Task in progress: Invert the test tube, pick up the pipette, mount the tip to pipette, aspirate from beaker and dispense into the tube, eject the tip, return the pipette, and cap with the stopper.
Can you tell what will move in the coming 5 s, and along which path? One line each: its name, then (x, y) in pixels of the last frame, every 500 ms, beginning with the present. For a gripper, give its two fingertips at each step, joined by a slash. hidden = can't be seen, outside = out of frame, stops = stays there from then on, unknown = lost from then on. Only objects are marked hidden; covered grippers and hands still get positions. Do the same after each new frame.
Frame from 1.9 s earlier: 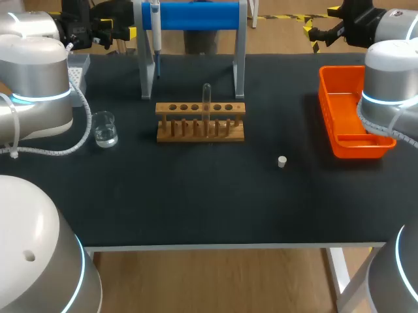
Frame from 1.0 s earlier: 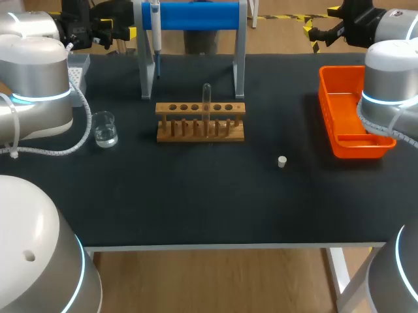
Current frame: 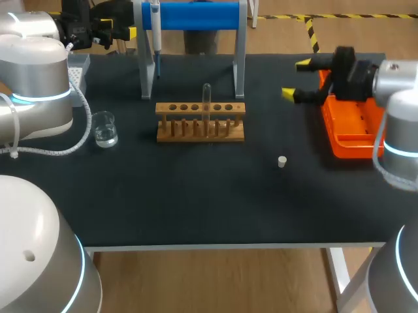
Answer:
robot's left gripper: (113, 23)/(134, 30) (113, 23)/(134, 30) (121, 31)/(142, 41) (142, 72)/(165, 88) (152, 97)/(176, 116) stops
robot's right gripper: (281, 90)/(293, 68) (274, 111)/(286, 87) (274, 112)/(286, 87) (274, 112)/(287, 87) (274, 112)/(287, 87) (274, 112)/(287, 87) (264, 112)/(275, 86) (241, 102)/(245, 78) (219, 105)/(219, 82) (213, 112)/(212, 88) (202, 113)/(202, 89)

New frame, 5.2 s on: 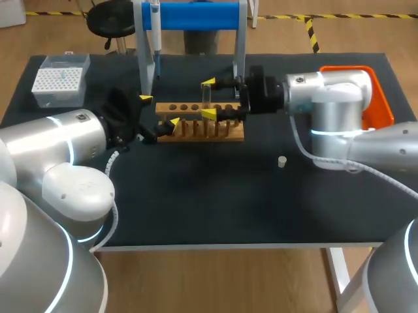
clear glass test tube: (206, 110) (206, 110) (206, 110) (206, 108) (205, 106) (204, 104) (205, 101) (206, 98) (207, 94) (208, 91) (208, 87)
robot's right gripper: (199, 112)/(199, 88) (197, 107)/(197, 91) (196, 106)/(196, 90) (194, 100)/(194, 94) (192, 98)/(192, 93) (191, 96)/(191, 91) (192, 92)/(193, 88) (194, 90)/(195, 85) (195, 86)/(196, 82) (196, 83)/(196, 78) (195, 77)/(196, 72)

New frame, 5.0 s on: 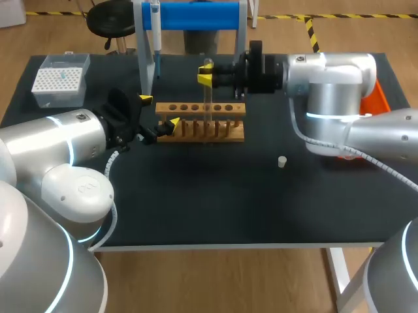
clear glass test tube: (208, 87) (213, 85) (218, 86) (222, 87) (225, 89) (228, 91) (229, 94) stops
robot's left gripper: (153, 100)/(177, 118) (153, 100)/(177, 118) (153, 100)/(177, 118) (153, 100)/(177, 118) (153, 100)/(177, 118) (153, 100)/(177, 118) (153, 100)/(177, 118) (153, 100)/(177, 118) (153, 100)/(177, 118) (153, 100)/(177, 118) (163, 85)/(185, 111)
robot's right gripper: (195, 77)/(196, 72) (199, 73)/(200, 68) (204, 73)/(205, 68) (208, 71)/(209, 68) (213, 64)/(213, 65) (211, 66)/(211, 71) (213, 72)/(213, 77) (213, 75)/(213, 81) stops

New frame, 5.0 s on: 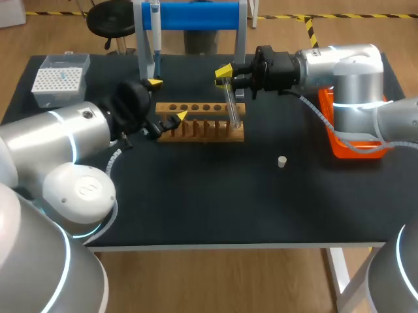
robot's left gripper: (163, 85)/(185, 111) (167, 79)/(181, 112) (168, 74)/(177, 110) (179, 75)/(184, 110) (194, 80)/(195, 112) (212, 83)/(211, 111) (218, 89)/(217, 116) (229, 90)/(227, 116) (237, 91)/(234, 117) (240, 93)/(237, 115) (239, 100)/(238, 111)

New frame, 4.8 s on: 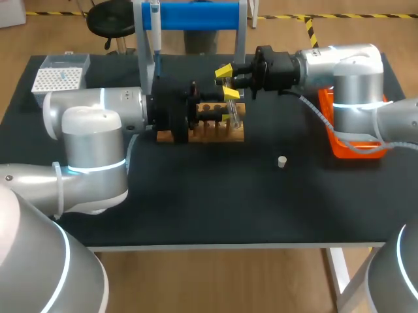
robot's right gripper: (213, 76)/(213, 82) (213, 75)/(213, 82) (214, 73)/(213, 84) (214, 64)/(213, 92) (228, 63)/(227, 83) (252, 84)/(252, 87) (250, 107)/(254, 97) (243, 120)/(250, 104) (236, 122)/(245, 102) (233, 127)/(242, 106) (230, 128)/(240, 107)

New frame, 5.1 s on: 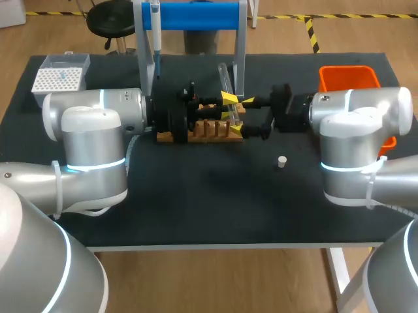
clear glass test tube: (229, 95) (229, 95) (225, 90) (221, 86) (217, 81) (214, 78) (213, 74) (211, 74) (209, 75) stops
robot's left gripper: (238, 103)/(237, 109) (238, 103)/(237, 109) (232, 90)/(233, 97) (229, 76)/(230, 85) (228, 74)/(229, 81) (218, 62)/(220, 68) (219, 61)/(220, 66) (216, 59)/(218, 64) (213, 60)/(215, 65) (213, 61)/(215, 66) (212, 65)/(214, 70)

